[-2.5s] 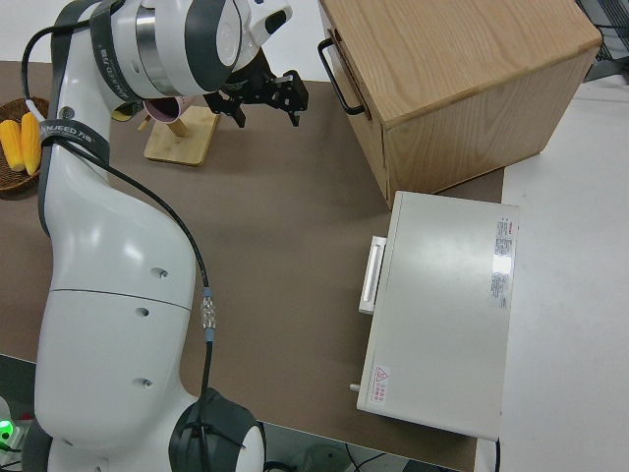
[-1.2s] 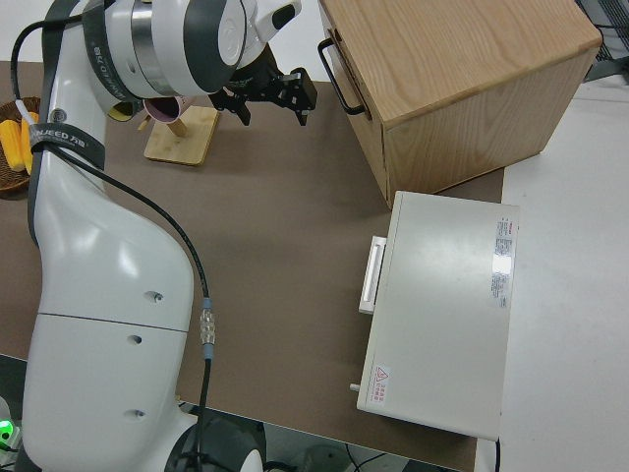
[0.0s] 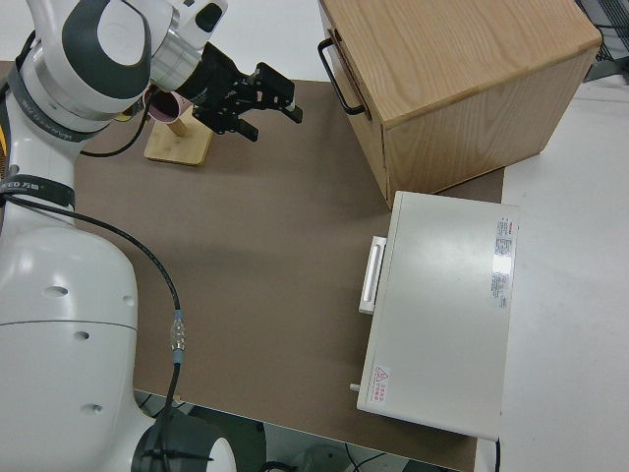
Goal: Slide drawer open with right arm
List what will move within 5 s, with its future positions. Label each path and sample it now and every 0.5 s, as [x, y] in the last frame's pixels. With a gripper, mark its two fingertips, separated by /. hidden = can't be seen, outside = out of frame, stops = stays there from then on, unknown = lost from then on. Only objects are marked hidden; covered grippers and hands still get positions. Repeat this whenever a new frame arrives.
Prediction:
wooden drawer with black handle: [423, 58] [423, 58] [423, 58] [423, 58] [423, 58] [423, 58] [416, 61] [391, 71] [366, 82] [339, 93] [308, 105]
small green carton: hidden hidden hidden hidden hidden hidden hidden hidden hidden [328, 112] [296, 125]
robot's right gripper: [300, 119]/[259, 137] [301, 110]/[274, 139] [311, 76]/[299, 114] [316, 59]/[315, 100] [331, 64]/[333, 99] [337, 64]/[340, 95] [341, 58]/[345, 84] [335, 72]/[337, 79] [287, 91]/[290, 98] [252, 107]/[255, 113] [219, 121]/[222, 127]

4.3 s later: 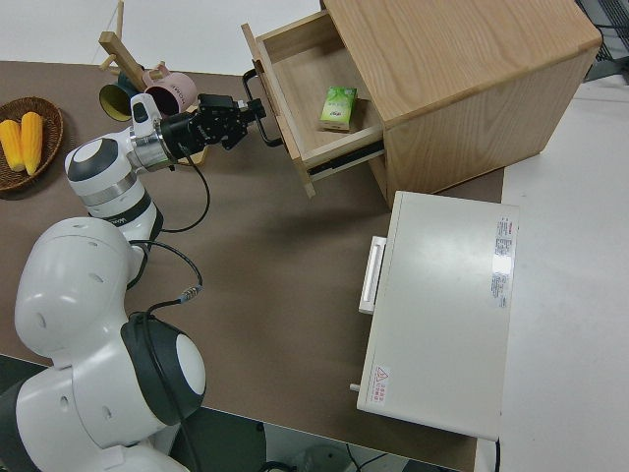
wooden drawer with black handle: [349, 88] [318, 101] [303, 107] [297, 110] [290, 113] stops
small green carton: [338, 108] [306, 121] [292, 127] [285, 130] [279, 133] stops
robot's right gripper: [263, 103]/[265, 109] [228, 116]/[231, 122] [202, 127]/[206, 133] [198, 129]/[202, 135] [188, 121]/[200, 141] [177, 121]/[194, 147] [174, 126]/[186, 151] [158, 118]/[159, 142] [165, 118]/[153, 140] [187, 120]/[156, 136] [230, 126]/[183, 128]

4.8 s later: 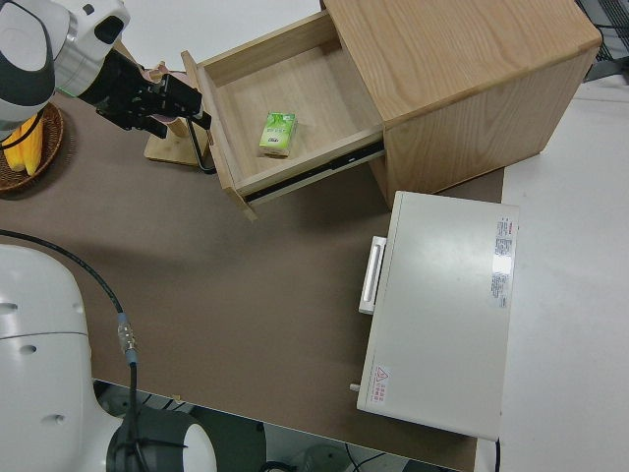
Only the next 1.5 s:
robot's right gripper: [209, 125]/[168, 135] [260, 125]/[209, 122] [293, 143]/[242, 138] [306, 143]/[254, 133]

